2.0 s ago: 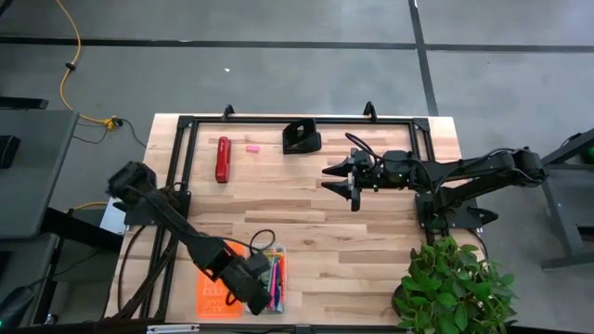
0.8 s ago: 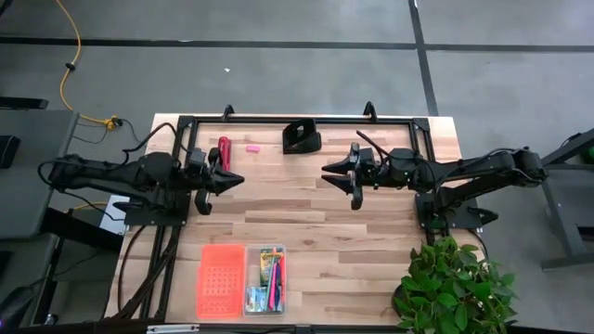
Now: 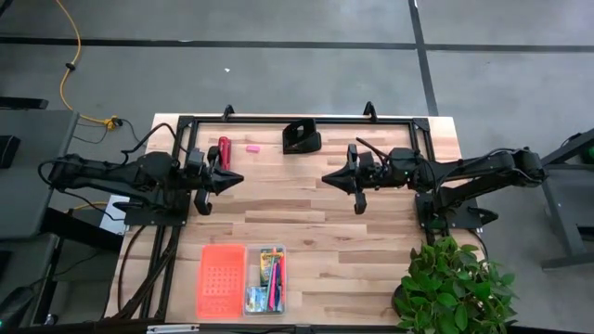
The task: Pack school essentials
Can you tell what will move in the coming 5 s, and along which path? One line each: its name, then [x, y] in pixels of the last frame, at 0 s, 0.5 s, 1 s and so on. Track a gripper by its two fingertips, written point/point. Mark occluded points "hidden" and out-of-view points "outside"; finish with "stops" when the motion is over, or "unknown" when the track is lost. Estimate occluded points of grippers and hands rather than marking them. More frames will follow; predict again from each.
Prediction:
robot's left gripper: [244, 179]/[244, 179] [244, 178]/[244, 179] [252, 142]/[258, 151] [248, 128]/[255, 137] [250, 140]/[250, 151] [251, 143]/[251, 153] [254, 148]/[252, 157] [253, 150]/[251, 156] [252, 151]/[251, 155] [254, 144]/[253, 148] [262, 117]/[262, 122]

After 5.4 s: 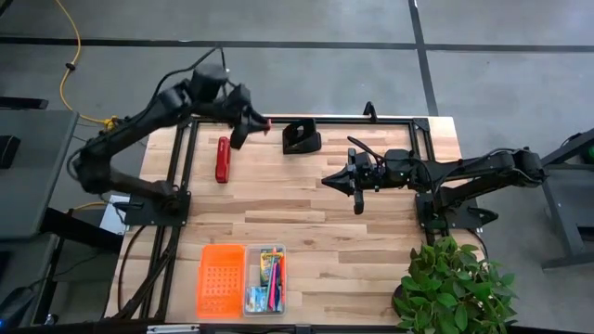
pink eraser: [266, 126] [266, 151] [266, 174] [260, 201] [245, 250] hidden hidden hidden hidden [252, 268] [252, 268]
robot's left gripper: [269, 123]/[269, 128] [269, 162]/[268, 167] [268, 165]/[268, 170] [265, 199]/[263, 205] [248, 256]/[243, 261] [254, 271]/[249, 273] [256, 269]/[250, 270] [256, 269]/[250, 270] [259, 264]/[250, 267] [229, 265]/[219, 272] [199, 268]/[188, 273]

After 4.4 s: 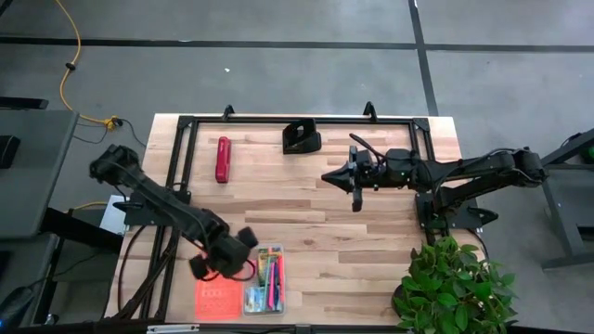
pink eraser: [252, 268] [252, 268] [252, 268] [254, 268] [255, 268] [256, 266] [255, 255] [259, 248] [257, 247] hidden hidden
pencil box with orange hinged lid: [240, 280] [240, 280] [240, 280] [241, 281] [242, 281] [244, 280] [246, 273] [248, 266] [248, 265] [250, 266] [256, 265]
robot's left gripper: [238, 261]/[228, 266] [203, 269]/[192, 274] [203, 270]/[193, 274] [203, 275]/[193, 279] [206, 277]/[199, 281] [203, 278]/[201, 279] [202, 276]/[202, 276] [209, 270]/[209, 270] [209, 269]/[209, 269] [211, 270]/[211, 270] [229, 265]/[229, 265]
robot's right gripper: [321, 178]/[321, 178] [321, 179]/[321, 179] [321, 179]/[321, 179] [321, 177]/[321, 177] [321, 176]/[321, 176] [321, 176]/[321, 176] [323, 207]/[323, 207] [299, 243]/[299, 243] [291, 248]/[291, 248] stops

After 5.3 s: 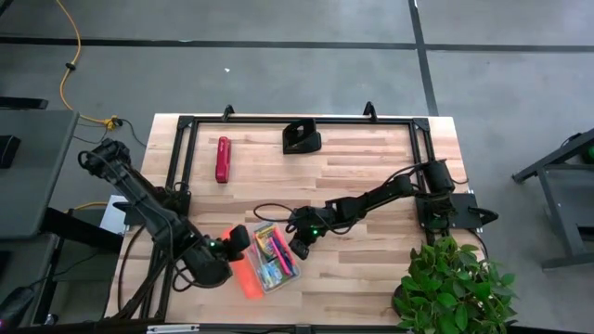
pencil box with orange hinged lid: [261, 261] [264, 260] [266, 259] [269, 258] [269, 258] [269, 258] [270, 258] [272, 256] [275, 253] stops
robot's left gripper: [242, 257]/[242, 258] [257, 248]/[257, 248] [265, 243]/[265, 243] [276, 235]/[273, 240] [268, 240]/[265, 247] [259, 255]/[257, 262] [237, 261]/[238, 267] [243, 253]/[243, 253] [249, 239]/[249, 239] [257, 229]/[257, 229] [248, 223]/[248, 224]
robot's right gripper: [289, 247]/[289, 247] [289, 247]/[289, 247] [289, 247]/[289, 247] [289, 247]/[289, 247] [295, 238]/[295, 238] [300, 214]/[300, 214] [309, 233]/[309, 233] [301, 252]/[301, 252] [300, 261]/[300, 261] [298, 262]/[298, 262] [299, 248]/[299, 248]

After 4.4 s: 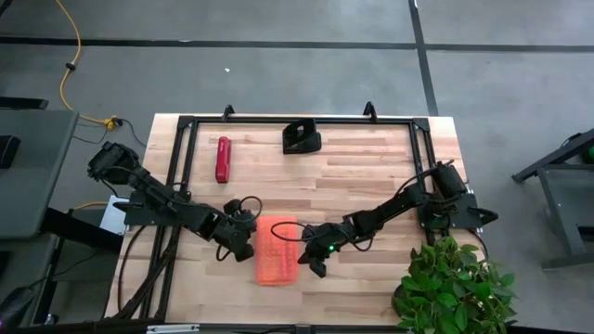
robot's left gripper: [256, 230]/[256, 230] [250, 226]/[250, 226] [259, 228]/[259, 228] [275, 255]/[275, 255] [276, 258]/[276, 258] [275, 259]/[275, 259] [272, 222]/[272, 222] [255, 174]/[255, 174] [241, 152]/[241, 152] [240, 150]/[240, 150] [224, 161]/[224, 161]
robot's right gripper: [298, 262]/[298, 262] [300, 256]/[300, 256] [285, 220]/[285, 220] [286, 225]/[286, 225] [292, 228]/[292, 228] [293, 226]/[293, 226] [294, 194]/[294, 194] [309, 174]/[309, 174] [324, 164]/[324, 164] stops

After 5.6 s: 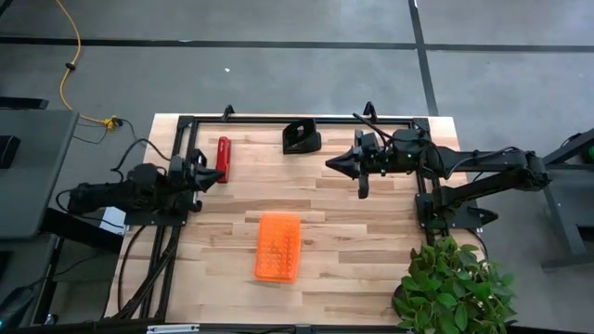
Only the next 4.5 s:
robot's left gripper: [225, 174]/[225, 174] [235, 188]/[235, 188] stops
robot's right gripper: [326, 164]/[326, 164] [326, 164]/[326, 164] [326, 164]/[326, 164] [352, 161]/[352, 161] [375, 172]/[375, 172] [377, 182]/[377, 182] [372, 187]/[372, 187] stops

